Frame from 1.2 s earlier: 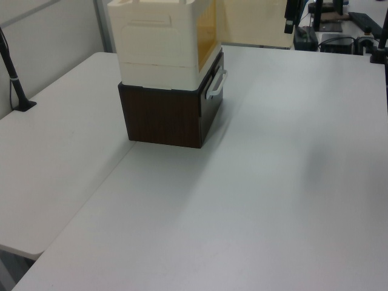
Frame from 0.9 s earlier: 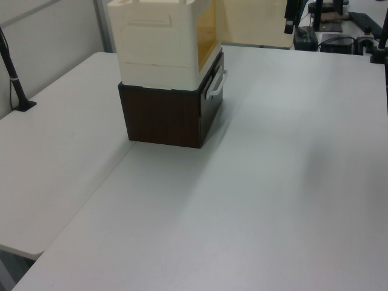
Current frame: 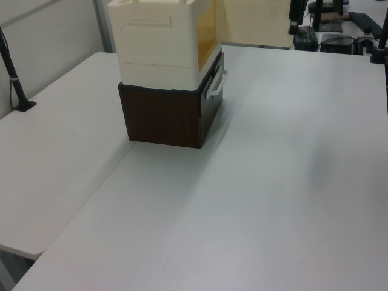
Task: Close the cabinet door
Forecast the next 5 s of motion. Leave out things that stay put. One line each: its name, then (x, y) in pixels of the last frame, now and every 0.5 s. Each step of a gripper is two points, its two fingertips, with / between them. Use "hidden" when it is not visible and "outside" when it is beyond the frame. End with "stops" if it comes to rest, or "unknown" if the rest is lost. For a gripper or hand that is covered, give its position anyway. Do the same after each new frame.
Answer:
cream cabinet door: (259, 22) (259, 22) (259, 22) (258, 22) (255, 24) (239, 29) (214, 33) (209, 33) stops
gripper: (298, 27)/(293, 36) (313, 7)/(313, 17) outside/(313, 3) (293, 12)/(293, 12) (273, 29)/(273, 29) (242, 36)/(242, 36) (215, 42)/(215, 42) (213, 39)/(213, 39) (225, 38)/(224, 38) (275, 31)/(264, 37) (306, 25)/(295, 32)

